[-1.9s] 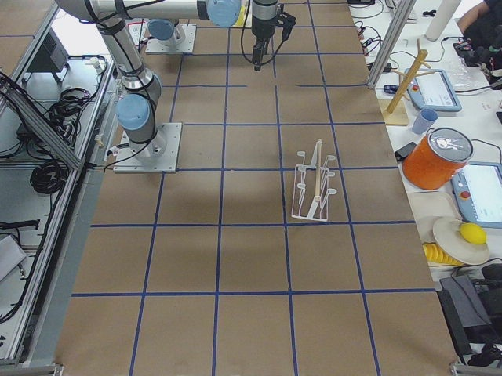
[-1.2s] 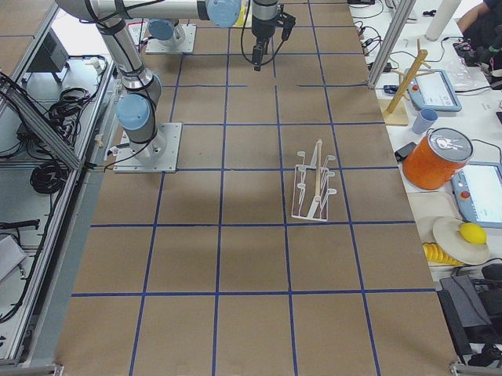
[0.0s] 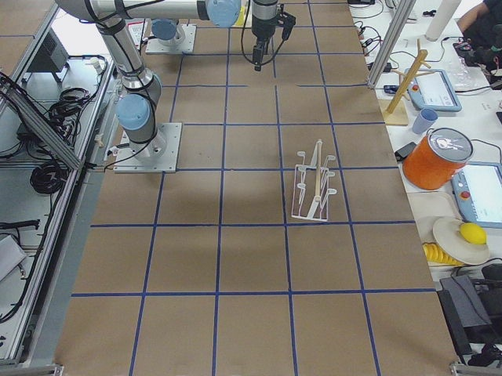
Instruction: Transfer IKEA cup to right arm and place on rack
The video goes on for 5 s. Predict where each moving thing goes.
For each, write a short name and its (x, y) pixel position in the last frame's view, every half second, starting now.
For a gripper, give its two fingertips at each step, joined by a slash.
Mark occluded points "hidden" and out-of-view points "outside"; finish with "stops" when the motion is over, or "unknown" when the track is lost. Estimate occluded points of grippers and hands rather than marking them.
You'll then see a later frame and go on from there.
robot's left gripper: outside outside outside outside/(242, 4) (247, 1)/(241, 8) (246, 4)/(239, 10) (245, 8)/(240, 12) (244, 11)/(242, 12) (246, 5)/(246, 5) outside outside
robot's right gripper: (264, 54)/(258, 70) (264, 54)/(258, 70) (264, 54)/(257, 69) (264, 53)/(258, 69) (272, 31)/(260, 50) (281, 8)/(263, 24) outside/(267, 7) outside outside outside outside

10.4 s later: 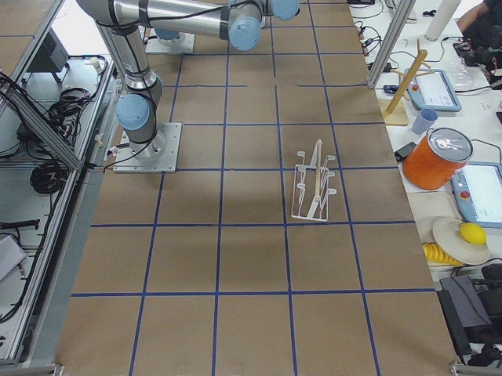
yellow plastic cup: hidden hidden hidden hidden (287, 72) (302, 94) (316, 111) (329, 125) (343, 139) (346, 149) (343, 154)
robot's right gripper: outside outside outside/(285, 1) (297, 32)/(281, 40) (293, 66)/(282, 79) (307, 85)/(301, 99) (330, 93)/(328, 107) (344, 113)/(343, 128) (353, 126)/(352, 141) (351, 138)/(350, 153) (349, 143)/(348, 157)

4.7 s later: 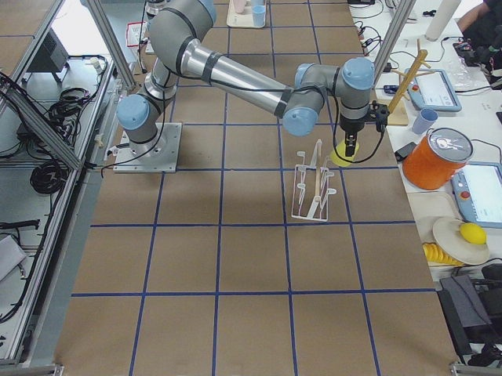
yellow plastic cup: (344, 153) (342, 155) (339, 156) (337, 158) (335, 159) stops
robot's right gripper: (350, 140)/(349, 155) (348, 143)/(347, 158) (347, 145)/(346, 160) (346, 148)/(345, 162) (345, 150)/(344, 164) (344, 150)/(343, 165) (343, 151)/(341, 165) (342, 150)/(340, 165) (347, 144)/(345, 165) (347, 122)/(345, 144) (329, 74)/(328, 94)

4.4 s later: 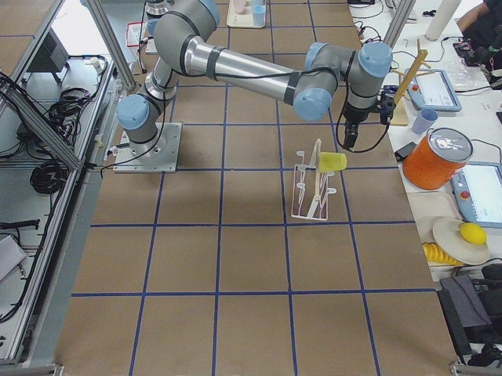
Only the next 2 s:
robot's right gripper: (348, 127)/(346, 148) (332, 79)/(330, 99) (308, 48)/(308, 66) (279, 44)/(275, 60) (256, 46)/(251, 62)

